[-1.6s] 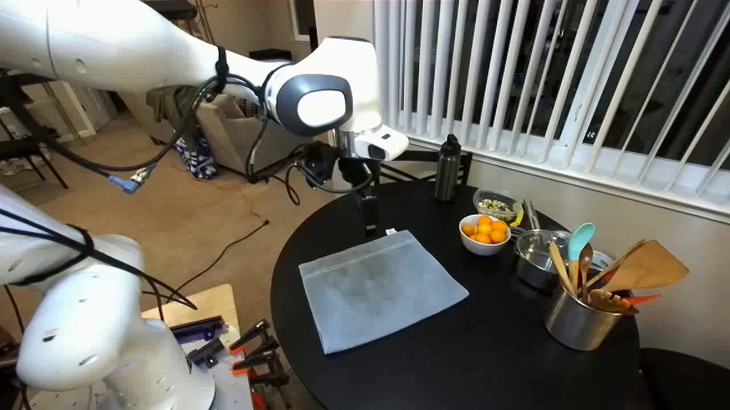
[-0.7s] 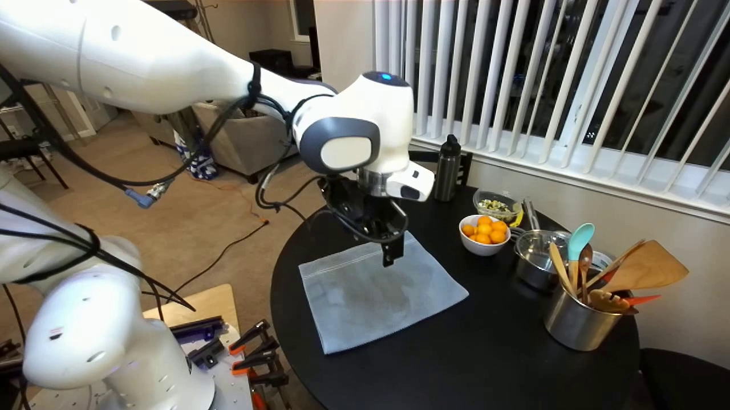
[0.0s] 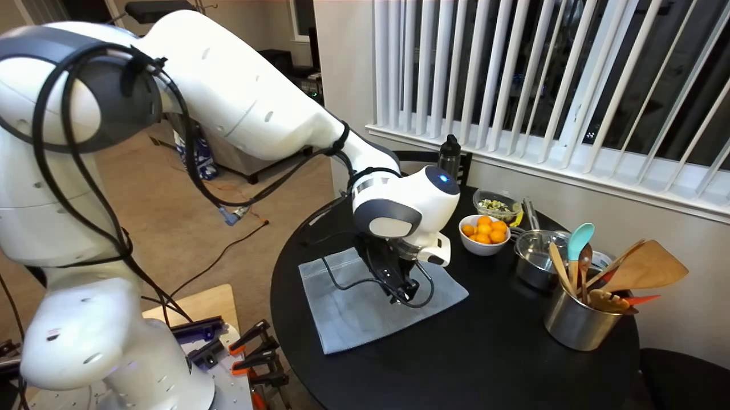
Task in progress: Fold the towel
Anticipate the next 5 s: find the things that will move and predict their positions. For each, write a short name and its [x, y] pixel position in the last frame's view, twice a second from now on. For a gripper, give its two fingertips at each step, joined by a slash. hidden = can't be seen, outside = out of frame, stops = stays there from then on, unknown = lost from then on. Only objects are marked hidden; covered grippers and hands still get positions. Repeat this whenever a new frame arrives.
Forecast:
gripper: [392, 301]/[373, 272] [395, 298]/[375, 270] [402, 319]/[384, 289] [409, 325]/[394, 294] [418, 327]/[405, 296] [413, 319]/[400, 288] [415, 322]/[403, 291] [422, 337]/[411, 304] [411, 318]/[398, 288] [408, 315]/[395, 286] [409, 318]/[401, 299]

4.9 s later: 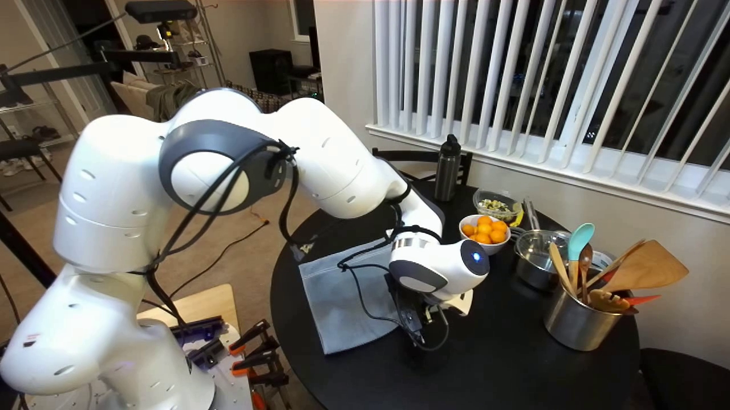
light blue towel: [376, 288] [376, 288] [376, 288] [376, 291] [375, 290] [372, 285] [370, 281] [369, 279] [368, 274] [365, 270] [364, 270]
gripper: [408, 317]/[400, 296] [408, 321]/[406, 314] [408, 318]/[408, 317] [412, 305]/[411, 304] [398, 289]/[398, 288] [385, 274]/[385, 273] [372, 262]/[372, 261] [375, 262]/[375, 261] [368, 249]/[368, 248] [362, 242]/[361, 242] [362, 241]/[361, 240]

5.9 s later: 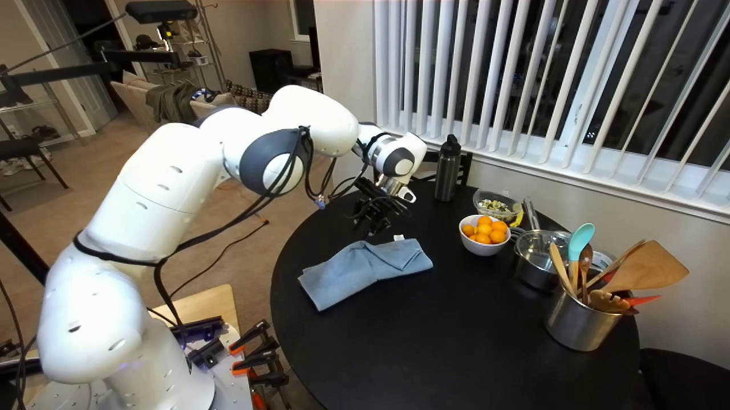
gripper: [365, 240]/[356, 232] [379, 242]/[362, 225] [406, 253]/[394, 230] [416, 262]/[406, 238] [428, 253]/[420, 230] [423, 256]/[421, 233] [406, 277]/[410, 255] [397, 270]/[402, 248] [404, 276]/[407, 253] [405, 275]/[406, 254] [404, 269]/[404, 260]

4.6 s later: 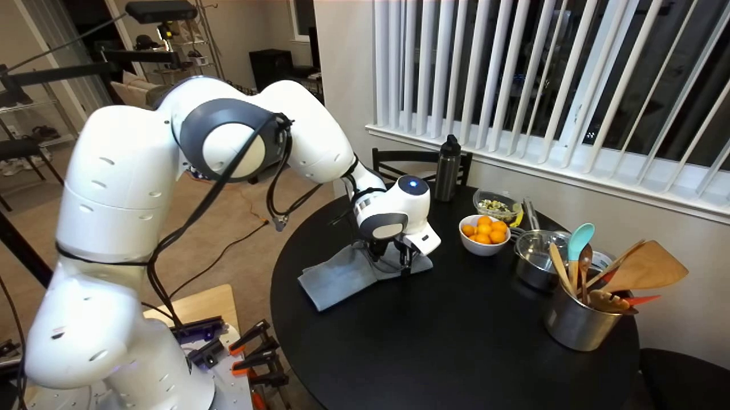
gripper: [404, 274]/[405, 256] [403, 267]/[403, 261] [405, 257]/[405, 256] [403, 239]/[403, 237] [401, 232]/[400, 225] [400, 240]/[397, 223] [392, 248]/[385, 228] [373, 251]/[361, 232] [374, 249]/[362, 230] [365, 244]/[352, 229] [350, 251]/[338, 240]

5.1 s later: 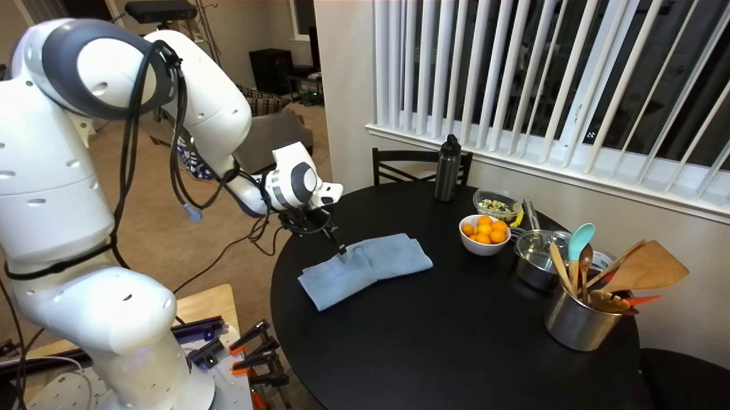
gripper: [344, 252]/[332, 242] [323, 259]/[310, 250] [330, 275]/[319, 264] [326, 276]/[314, 265] [328, 277]/[318, 268] [328, 274]/[323, 270] [327, 273]/[325, 271] [328, 272]/[325, 269] [329, 270]/[325, 267] [326, 268]/[326, 267] [309, 250]/[308, 250]

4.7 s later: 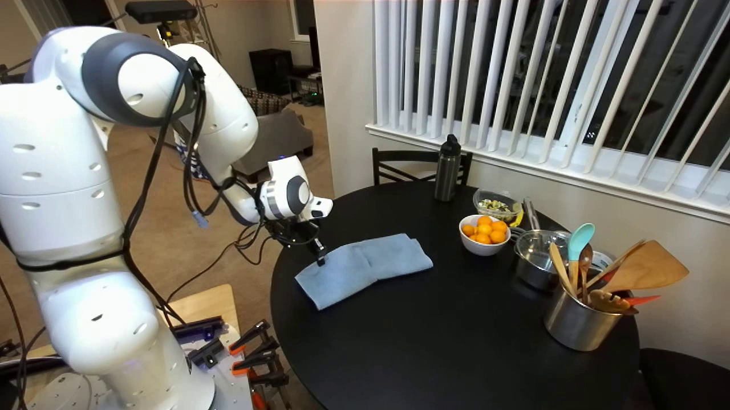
light blue towel: [363, 268] [352, 265] [346, 263] [346, 263] [346, 263] [346, 263] [346, 263] [346, 263] [346, 263] [348, 264] [356, 266]
gripper: [322, 264]/[321, 263] [305, 247]/[305, 247] [305, 249]/[297, 242] [340, 244]/[328, 232] [365, 259]/[354, 242] [374, 259]/[365, 244] [384, 264]/[375, 249] [389, 267]/[383, 255] [394, 269]/[392, 265] [407, 267]/[407, 267] [418, 267]/[418, 267]

